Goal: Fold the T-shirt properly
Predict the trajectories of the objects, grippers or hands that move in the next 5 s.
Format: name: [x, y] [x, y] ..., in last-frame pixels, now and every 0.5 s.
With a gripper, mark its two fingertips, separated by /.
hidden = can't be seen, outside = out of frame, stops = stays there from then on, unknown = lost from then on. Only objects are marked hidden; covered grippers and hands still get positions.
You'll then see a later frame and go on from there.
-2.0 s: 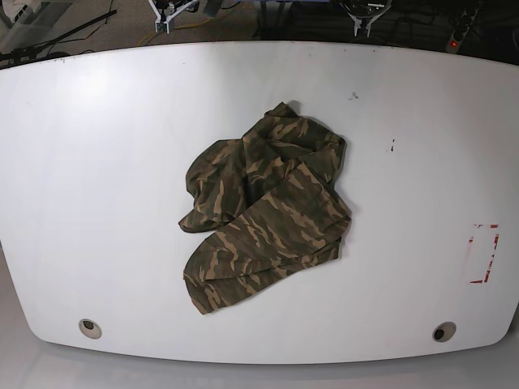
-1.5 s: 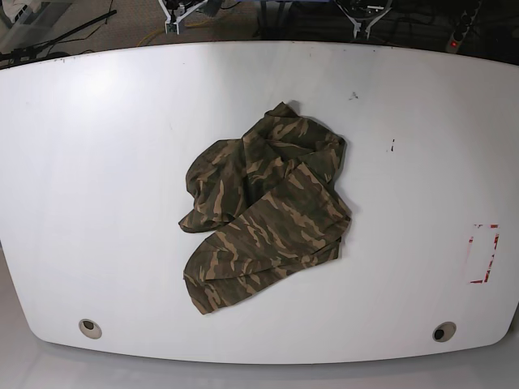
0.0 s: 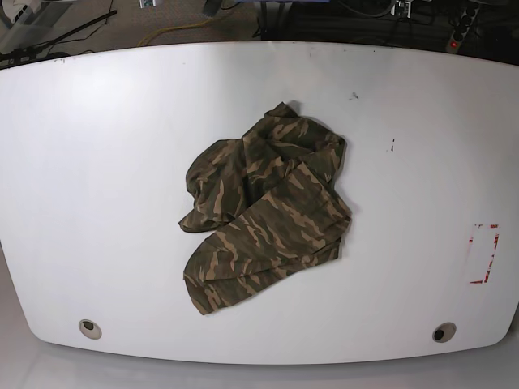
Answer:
robot's left gripper: [410, 5]/[383, 0] [437, 20]/[405, 15] [453, 57]/[421, 56] [450, 117]/[417, 119] [431, 130]/[396, 128] [426, 137]/[382, 134] [426, 137]/[382, 134] [421, 137]/[377, 133] [421, 137]/[377, 133] [422, 137]/[378, 133] [395, 148]/[352, 141]
robot's right gripper: outside outside [154, 46]/[138, 49] [157, 103]/[141, 105] [169, 164]/[142, 169] [177, 217]/[151, 220] [184, 263]/[163, 259] [194, 268]/[176, 259] [217, 262]/[199, 253] [202, 263]/[197, 261] [202, 262]/[201, 261]

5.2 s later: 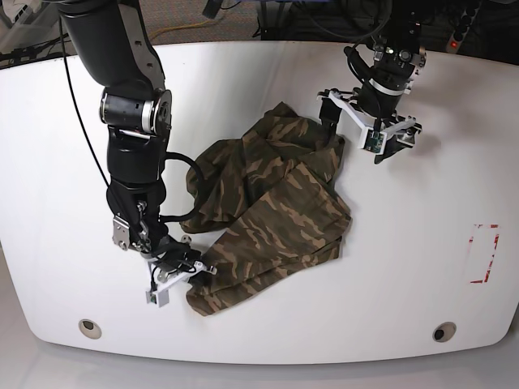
camouflage T-shirt: [266, 207] [256, 211] [247, 213] [242, 217] [243, 230] [285, 280] [323, 318] [302, 281] [315, 228] [318, 199] [319, 197]
robot's left gripper: [377, 159]/[334, 147] [355, 166]/[316, 151] [354, 182]/[316, 168] [322, 177]/[320, 176] [351, 214]/[349, 213] [403, 292]/[400, 292] [457, 340]/[454, 340] [418, 240]/[415, 238] [402, 162]/[400, 161] [404, 126]/[403, 125] [400, 136]/[377, 115]
robot's right gripper: [200, 278]/[199, 278] [190, 307]/[189, 306] [183, 315]/[183, 315] [176, 310]/[175, 310] [151, 355]/[150, 354] outside outside [112, 325]/[111, 325] [108, 221]/[107, 221] [105, 176]/[104, 176] [108, 177]/[107, 176]

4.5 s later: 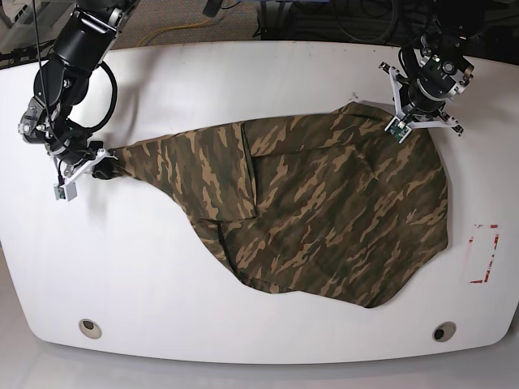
camouflage T-shirt: [318, 199] [319, 197] [321, 200] [323, 203] [324, 205] [324, 205] [324, 205] [324, 205] [326, 205] [336, 192] [349, 175]
robot's left gripper: [404, 126]/[403, 125] [400, 136]/[377, 115] [488, 178]/[459, 168] [514, 175]/[486, 171] [485, 178]/[461, 178] [478, 189]/[455, 189] [467, 191]/[444, 192] [457, 198]/[439, 199] [449, 194]/[448, 194] [491, 175]/[490, 175] outside
robot's right gripper: [105, 176]/[104, 176] [108, 177]/[107, 176] [114, 178]/[113, 178] [118, 178]/[117, 178] [118, 177]/[117, 177] [124, 177]/[123, 177] stops

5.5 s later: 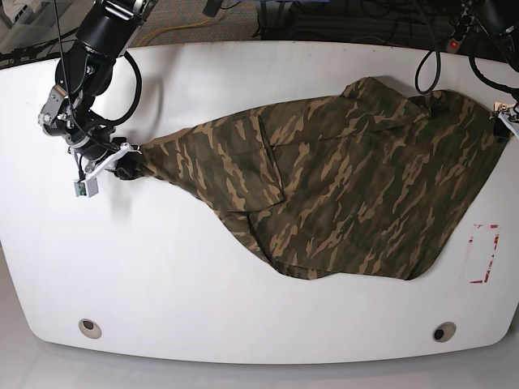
camouflage T-shirt: [347, 174] [347, 174] [347, 174] [347, 174] [346, 172] [345, 159] [339, 148] [330, 138] stops
robot's left gripper: outside/[504, 148] outside/[507, 153] outside/[503, 138] outside/[496, 133] [498, 150]/[478, 155] [485, 137]/[485, 137] [495, 114]/[494, 114] [490, 109]/[476, 106] [507, 167]/[475, 156] [477, 230]/[447, 219] [447, 222]/[420, 215]
robot's right gripper: [127, 176]/[126, 176] [127, 176]/[127, 175] [128, 176]/[127, 176] [128, 176]/[127, 176] [128, 176]/[127, 176] [121, 176]/[120, 175] [104, 176]/[103, 176] [99, 183]/[98, 183] [101, 182]/[100, 182] [108, 184]/[107, 184] [109, 185]/[109, 185]

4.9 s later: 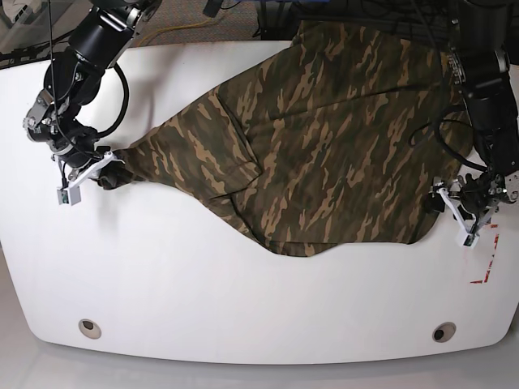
camouflage T-shirt: [330, 137] [330, 138] [331, 139] [331, 141] [324, 213] [313, 261] [295, 272] [277, 267] [266, 208] [274, 189] [279, 181]
robot's left gripper: [454, 224]/[427, 217] [431, 227]/[405, 221] [408, 223]/[408, 222] [434, 222]/[433, 222] [448, 269]/[446, 268] [515, 367]/[514, 367] outside/[517, 378] [475, 268]/[474, 267] [470, 175]/[469, 174] [473, 140]/[469, 138] [484, 127]/[460, 112]
robot's right gripper: [110, 185]/[109, 185] [109, 185]/[109, 185] [109, 185]/[108, 185] [105, 201]/[105, 201] [90, 279]/[89, 279] outside outside [77, 273]/[76, 273] [96, 183]/[95, 183] [102, 143]/[101, 143] [106, 128]/[98, 128]

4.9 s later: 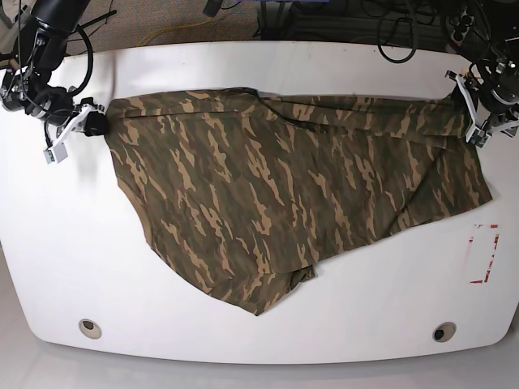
camouflage T-shirt: [278, 182] [283, 177] [284, 177] [285, 176] [282, 174] [275, 184] [278, 179] [280, 206] [314, 259] [328, 320] [316, 320]
robot's left gripper: [485, 132]/[460, 117] [492, 128]/[468, 114] [489, 129]/[469, 118] [483, 126]/[475, 121] [484, 143]/[476, 139] [469, 162]/[461, 158] [481, 162]/[473, 158] [458, 223]/[449, 219] [485, 287]/[475, 284] outside outside
robot's right gripper: [105, 132]/[99, 133] [106, 123]/[88, 123] [141, 91]/[125, 91] [152, 100]/[151, 100] [140, 102]/[139, 103] [124, 126]/[123, 127] [131, 114]/[130, 114] [113, 198]/[112, 198] [91, 287]/[90, 287] [77, 384]/[76, 385] [75, 371]/[74, 371]

